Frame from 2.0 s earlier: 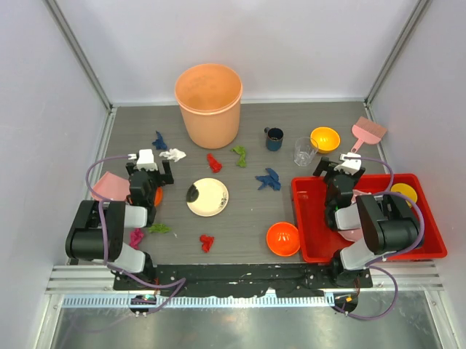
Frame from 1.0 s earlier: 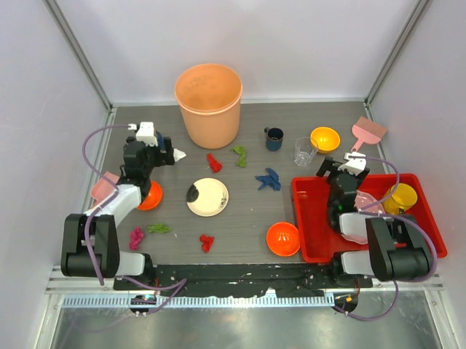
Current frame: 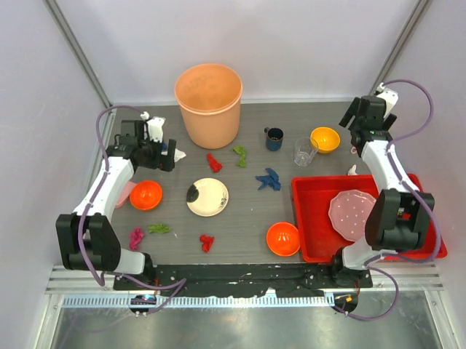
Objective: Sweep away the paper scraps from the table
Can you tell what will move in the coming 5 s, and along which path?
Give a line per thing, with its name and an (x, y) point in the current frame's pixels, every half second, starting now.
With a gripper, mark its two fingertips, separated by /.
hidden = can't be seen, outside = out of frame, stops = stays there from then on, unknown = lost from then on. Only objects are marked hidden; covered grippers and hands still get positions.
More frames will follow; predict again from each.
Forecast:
pink hand brush: (368, 133) (368, 133) (368, 133) (367, 132) (352, 110) (295, 91) (226, 142) (193, 168) (184, 185) hidden (203, 190)
robot's left gripper: (150, 160)/(174, 165) (149, 163)/(173, 168) (150, 162)/(173, 167) (149, 161)/(173, 166) (149, 161)/(173, 165) (166, 146)/(186, 156) (184, 142)/(187, 172) (174, 156)/(163, 186) (171, 169)/(167, 179) (169, 183)/(169, 186) (197, 197)/(197, 199)
robot's right gripper: (351, 121)/(374, 132) (355, 135)/(369, 143) (351, 145)/(365, 152) (357, 149)/(359, 150) (368, 122)/(371, 124) (301, 116)/(305, 117) (239, 166)/(242, 164) (207, 191)/(210, 190) (194, 200)/(197, 199) (206, 184)/(222, 169) (219, 182)/(232, 155)

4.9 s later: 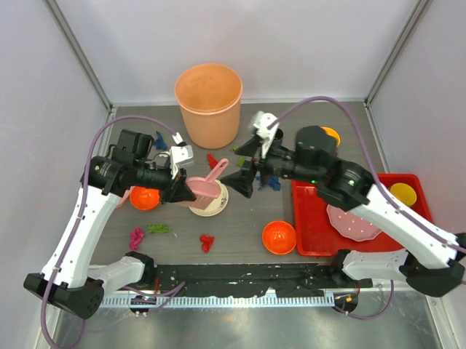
pink hand brush: (203, 190) (205, 194) (206, 196) (209, 192) (233, 161) (260, 157) (265, 154) (266, 152) (266, 154) (265, 156) (263, 156)
cream plate: (208, 197) (208, 197) (208, 197) (208, 197) (208, 197) (208, 197) (208, 197) (215, 198) (201, 178) (158, 152) (130, 143)
robot's left gripper: (196, 195)/(196, 197) (199, 202)/(199, 205) (200, 201)/(200, 203) (200, 201)/(200, 204) (183, 170)/(200, 188) (182, 184)/(198, 187) (191, 185)/(201, 185) (199, 191)/(199, 191) (190, 171)/(190, 171) (137, 153)/(137, 153) (108, 148)/(108, 148)
robot's right gripper: (222, 179)/(235, 152) (221, 182)/(226, 163) (217, 181)/(217, 176) (215, 182)/(215, 180) (246, 149)/(248, 148) (267, 149)/(268, 148) (270, 147)/(272, 146) (271, 146)/(273, 145) (272, 148)/(274, 147) stops

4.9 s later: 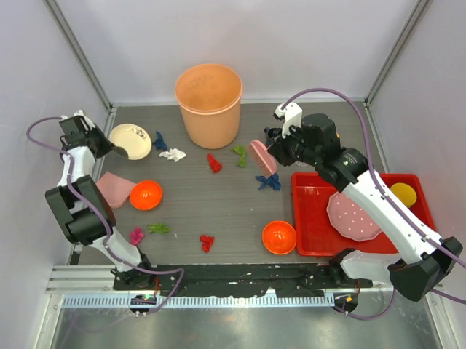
orange bowl: (146, 195) (146, 195) (146, 195) (146, 195) (146, 195) (146, 195) (153, 198) (156, 196) (151, 183) (137, 165) (125, 156)
robot's left gripper: (113, 146)/(113, 146) (110, 153)/(111, 152) (112, 162)/(117, 156) (123, 153)/(134, 147) (137, 186)/(148, 192) (138, 191)/(146, 196) (143, 182)/(152, 190) (145, 194)/(152, 199) (145, 176)/(146, 176) (129, 168)/(129, 168) (112, 157)/(112, 157)

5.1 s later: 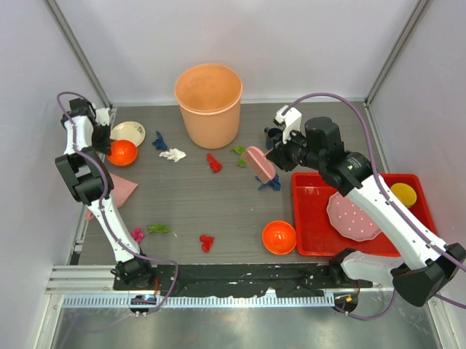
pink hand brush: (260, 163) (261, 163) (299, 147) hidden hidden hidden (323, 142) (315, 142) (312, 143) (309, 144) (304, 145)
orange bowl: (280, 237) (280, 237) (280, 237) (280, 237) (280, 237) (273, 236) (212, 171) (135, 142) (117, 149) stops
robot's left gripper: (110, 154)/(110, 154) (106, 160)/(120, 160) (152, 124)/(167, 130) (253, 186)/(261, 205) (267, 212)/(277, 230) (268, 231)/(269, 232) (228, 177)/(228, 178) (120, 145)/(120, 145) (105, 151)/(106, 151) (105, 155)/(111, 152) (103, 152)/(119, 147)
robot's right gripper: (269, 156)/(270, 154) (269, 155)/(271, 154) (298, 144)/(300, 143) (329, 135)/(331, 135) (339, 137)/(341, 137) (336, 139)/(339, 139) (330, 140)/(332, 140) (317, 138)/(319, 138) (318, 139)/(320, 139) (315, 141)/(317, 140) (312, 142)/(314, 141)

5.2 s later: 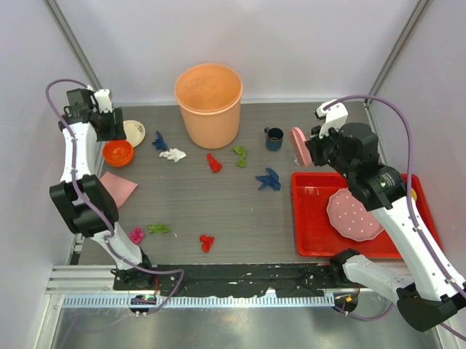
pink hand brush: (302, 146) (292, 149) (283, 153) (278, 151) (273, 144) (267, 129) (269, 113) (255, 131) (247, 143) (237, 152) (226, 160)
pink dustpan: (111, 193) (111, 193) (111, 193) (111, 193) (111, 193) (111, 193) (111, 193) (111, 193) (111, 193) (111, 193) (109, 182)
robot's left gripper: (109, 139)/(125, 137) (117, 170)/(134, 172) (101, 190)/(122, 197) (109, 181)/(129, 186) (133, 164)/(152, 172) (142, 143)/(157, 156) (140, 174)/(159, 185) (108, 191)/(131, 200) (80, 210)/(105, 217) (83, 211)/(101, 218) (98, 215)/(101, 216)
robot's right gripper: (308, 143)/(310, 142) (299, 145)/(301, 145) (288, 146)/(289, 145) (273, 153)/(274, 152) (274, 139)/(275, 138) (267, 97)/(269, 96) (277, 101)/(279, 101) (262, 121)/(263, 120) (255, 132)/(256, 132) (245, 141)/(246, 141) (244, 142)/(245, 142)

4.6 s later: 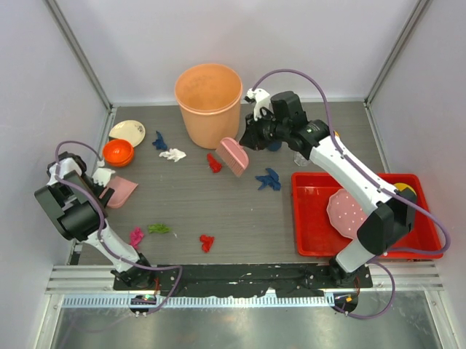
pink hand brush: (234, 155) (223, 162) (184, 192) (149, 219) (159, 210) (175, 184) (172, 173) (151, 200) (151, 206) (184, 173) (201, 155)
pink dustpan: (111, 193) (108, 177) (98, 162) (89, 161) (92, 162) (119, 167) (124, 160) (109, 147) (108, 142) (132, 162) (148, 190)
magenta paper scrap: (136, 238) (136, 238) (136, 238) (137, 236) (146, 227) (162, 209) (173, 198) (173, 198) (181, 193) (198, 185) (198, 185)
green paper scrap: (159, 228) (159, 228) (159, 228) (160, 228) (169, 225) (183, 218) (191, 213) stops
robot's left gripper: (86, 212)/(101, 218) (98, 211)/(102, 212) (93, 194)/(100, 194) (82, 196)/(90, 195) (81, 196)/(89, 197) (117, 199)/(123, 202) (104, 183)/(109, 185) (86, 168)/(93, 170) (91, 173)/(98, 174) (112, 184)/(118, 187) (125, 210)/(129, 214)
robot's right gripper: (242, 142)/(243, 141) (241, 145)/(242, 144) (194, 186)/(195, 185) (161, 205)/(162, 205) (176, 196)/(177, 196) (202, 173)/(204, 173) (174, 165)/(175, 164) (133, 217)/(134, 217) (163, 186)/(164, 185) (184, 173)/(185, 172) (211, 138)/(212, 137)

